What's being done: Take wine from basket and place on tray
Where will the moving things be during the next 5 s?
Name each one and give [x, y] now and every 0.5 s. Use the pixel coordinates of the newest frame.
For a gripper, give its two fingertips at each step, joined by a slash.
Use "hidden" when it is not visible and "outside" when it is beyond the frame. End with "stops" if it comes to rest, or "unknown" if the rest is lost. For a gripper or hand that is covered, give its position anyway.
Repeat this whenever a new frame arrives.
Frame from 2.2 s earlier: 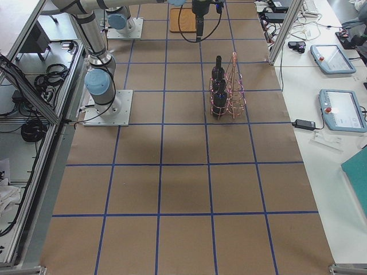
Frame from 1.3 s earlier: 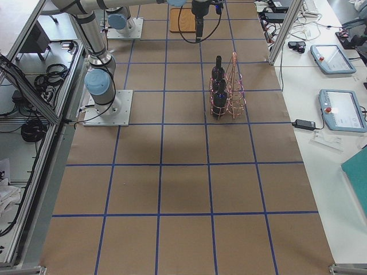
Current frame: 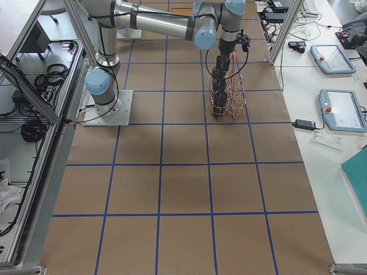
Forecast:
dark wine bottle: [218, 88] [218, 86] [215, 82] [206, 73] [198, 65] [190, 55] [185, 43] [180, 31] [178, 29] stops
robot's right gripper: [222, 63]/[223, 75] [221, 71]/[222, 78] [221, 71]/[222, 75] [219, 49]/[220, 53] [197, 51]/[197, 55] [193, 36]/[192, 39] [190, 22]/[189, 24] [182, 14]/[180, 17] [178, 14]/[176, 17] [182, 10]/[177, 18] [192, 16]/[189, 25]

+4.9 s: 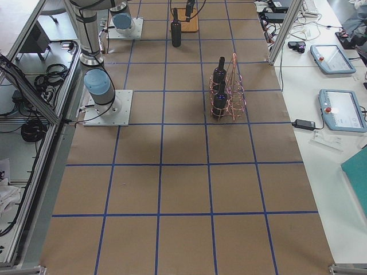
robot's left gripper: outside outside outside/[177, 5] [178, 6]/[174, 12] [179, 10]/[176, 16] [179, 12]/[176, 18] [180, 14]/[177, 19] [180, 15]/[178, 19] stops
robot's right gripper: [190, 14]/[187, 22] [197, 23]/[197, 34] [197, 26]/[197, 37] [197, 27]/[197, 38] [193, 29]/[193, 39] [194, 29]/[195, 39] [199, 27]/[199, 38] [199, 27]/[200, 38] [199, 27]/[200, 38] [199, 27]/[200, 37] [202, 29]/[203, 40]

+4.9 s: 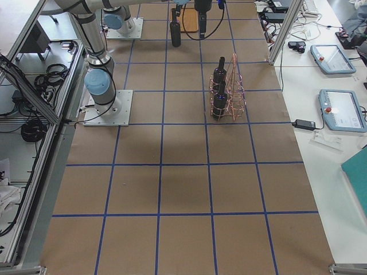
dark wine bottle: [175, 30] [176, 30] [176, 30] [176, 30] [176, 30] [177, 28] [183, 18] [188, 7] [186, 7] [184, 8] [182, 9]
robot's left gripper: [179, 17]/[179, 17] [182, 13]/[179, 19] [180, 13]/[177, 19] [179, 15]/[177, 19] [179, 17]/[178, 19] [179, 15]/[178, 17] [184, 5]/[183, 8] outside outside outside outside
robot's right gripper: [201, 28]/[202, 38] [203, 32]/[203, 42] [201, 36]/[202, 46] [202, 35]/[202, 46] stops

